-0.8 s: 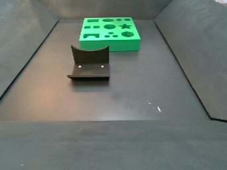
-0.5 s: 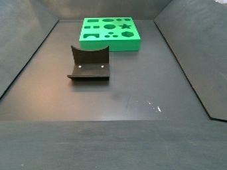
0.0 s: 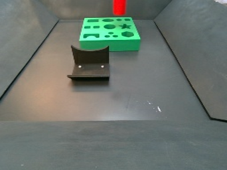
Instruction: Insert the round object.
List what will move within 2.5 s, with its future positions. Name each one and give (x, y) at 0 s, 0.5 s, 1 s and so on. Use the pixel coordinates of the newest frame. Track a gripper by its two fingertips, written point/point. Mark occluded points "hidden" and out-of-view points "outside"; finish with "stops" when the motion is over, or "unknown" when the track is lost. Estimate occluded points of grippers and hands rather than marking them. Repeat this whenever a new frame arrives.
red cylinder peg: (120, 7) (116, 13) (112, 13) (109, 14) stops
robot gripper: outside outside outside (101, 3)/(116, 3) (101, 8)/(116, 8) (101, 11)/(116, 11)

